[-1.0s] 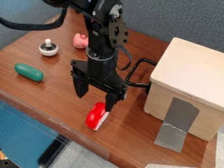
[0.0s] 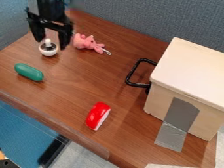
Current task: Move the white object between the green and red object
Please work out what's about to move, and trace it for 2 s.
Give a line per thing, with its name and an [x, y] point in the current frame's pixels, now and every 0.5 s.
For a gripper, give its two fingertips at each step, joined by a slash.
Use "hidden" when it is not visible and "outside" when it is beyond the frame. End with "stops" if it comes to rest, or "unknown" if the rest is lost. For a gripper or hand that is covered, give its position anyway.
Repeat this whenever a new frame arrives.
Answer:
white toy mushroom: [48, 49] [48, 49] [48, 49] [47, 47] [58, 50]
black robot gripper: [39, 41]/[62, 49] [35, 37]/[57, 45] [33, 42]/[53, 49] [40, 44]/[49, 47] [51, 47]/[59, 49]

